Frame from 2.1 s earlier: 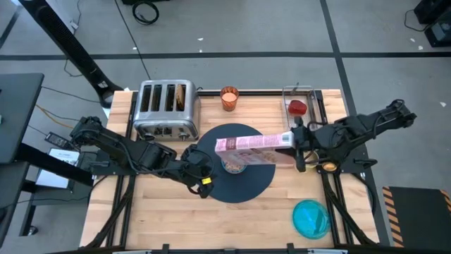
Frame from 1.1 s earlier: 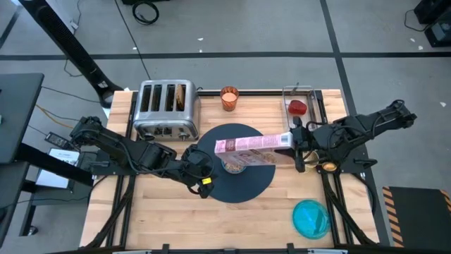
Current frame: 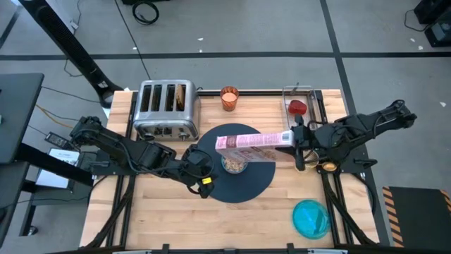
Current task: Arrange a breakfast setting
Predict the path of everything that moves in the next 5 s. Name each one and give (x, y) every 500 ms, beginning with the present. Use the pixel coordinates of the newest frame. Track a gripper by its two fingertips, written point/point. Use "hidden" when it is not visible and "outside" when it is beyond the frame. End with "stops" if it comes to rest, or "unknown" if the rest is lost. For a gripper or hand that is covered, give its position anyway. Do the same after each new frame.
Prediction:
pink cereal box: (256, 147) (250, 147) (255, 149) (268, 144) (272, 144) (277, 143) (281, 141) (284, 137) (298, 121) (311, 105) (299, 104)
robot's left gripper: (215, 170)/(219, 176) (213, 168)/(217, 174) (213, 168)/(217, 174) (220, 167)/(223, 173) (222, 147)/(223, 155) (222, 141)/(223, 149) (222, 136)/(223, 144) (223, 130)/(224, 138) (230, 125)/(232, 133) (247, 117)/(250, 134) (258, 112)/(260, 128)
robot's right gripper: (274, 148)/(274, 140) (268, 148)/(268, 140) (273, 150)/(274, 141) (286, 143)/(285, 135) (296, 141)/(295, 133) (299, 142)/(297, 134) (304, 141)/(301, 133) (310, 137)/(307, 129) (329, 125)/(324, 117) (342, 117)/(335, 109) (318, 117)/(313, 109)

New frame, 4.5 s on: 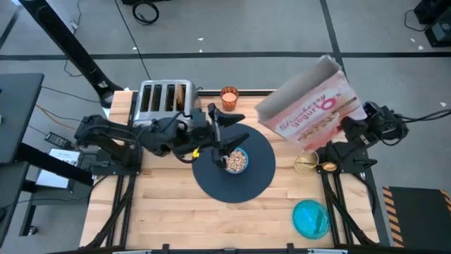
pink cereal box: (311, 105) (299, 104) (286, 104) (273, 103) (247, 121) (220, 142) (189, 167) (162, 181) (165, 201) (166, 213) (165, 218)
robot's left gripper: (247, 117)/(250, 134) (258, 112)/(260, 128) (259, 111)/(260, 121) (259, 114)/(259, 114) (245, 108)/(245, 108) (208, 147)/(208, 147) (169, 162)/(169, 162) (148, 182)/(148, 183) (154, 205)/(154, 205) (155, 214)/(154, 214) (151, 218)/(150, 220)
robot's right gripper: (342, 117)/(335, 109) (318, 117)/(313, 109) (305, 117)/(302, 108) (296, 121)/(292, 110) (306, 130)/(299, 108) (310, 125)/(306, 105) (271, 125)/(276, 104) (248, 133)/(255, 112) (246, 122)/(255, 103) stops

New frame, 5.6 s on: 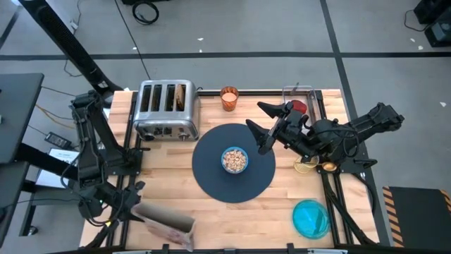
pink cereal box: (163, 225) (161, 227) (161, 223) (162, 207) (159, 192) (159, 194) (157, 197) (155, 200) stops
robot's left gripper: (147, 216)/(143, 223) (145, 218)/(141, 224) (147, 215)/(146, 216) (148, 194)/(148, 194) (144, 180)/(144, 180) (143, 184)/(143, 185) (141, 189)/(140, 190) (141, 187)/(136, 192) (137, 182)/(129, 191) (134, 179)/(125, 188) (128, 177)/(118, 187)
robot's right gripper: (245, 119)/(256, 102) (244, 120)/(255, 104) (244, 117)/(256, 101) (244, 114)/(256, 99) (241, 112)/(254, 96) (212, 124)/(224, 107) (198, 132)/(210, 116) stops

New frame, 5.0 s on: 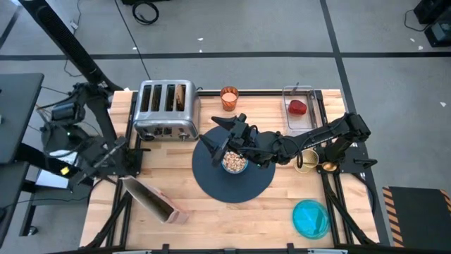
pink cereal box: (155, 201) (155, 200) (154, 200) (152, 197) (149, 200) (142, 207) (140, 211) (139, 214) stops
robot's left gripper: (128, 177)/(118, 187) (140, 191)/(133, 199) (144, 192)/(138, 200) (143, 198)/(142, 199) (136, 199)/(136, 199) (134, 211)/(134, 211) (131, 219)/(131, 219) (127, 214)/(127, 214) (125, 215)/(125, 215) (125, 222)/(125, 222) (127, 219)/(127, 220)
robot's right gripper: (198, 134)/(211, 117) (198, 135)/(210, 118) (198, 139)/(209, 121) (197, 140)/(208, 122) (197, 141)/(208, 122) (198, 142)/(208, 124) (203, 160)/(213, 140) (206, 170)/(215, 149) stops

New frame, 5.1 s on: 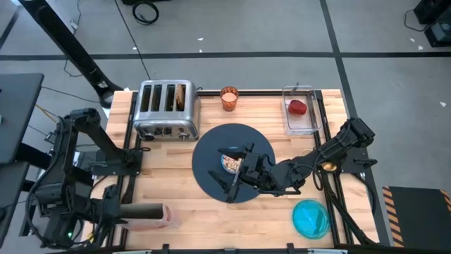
pink cereal box: (140, 217) (139, 220) (137, 224) stops
robot's left gripper: (127, 222)/(127, 222) (123, 224)/(122, 229) (122, 232)/(119, 239) (124, 232)/(120, 241) (126, 231)/(120, 242) (141, 219)/(137, 230) (179, 161)/(181, 170) (201, 117)/(206, 124) (200, 88)/(206, 94) (187, 81)/(193, 87) (185, 75)/(192, 80)
robot's right gripper: (207, 170)/(217, 149) (207, 170)/(217, 149) (207, 170)/(217, 149) (207, 170)/(217, 149) (207, 171)/(216, 150) (207, 173)/(216, 151) (222, 181)/(228, 159) (234, 156)/(243, 139) (235, 121)/(240, 105) (229, 109)/(232, 96) (225, 111)/(227, 99)

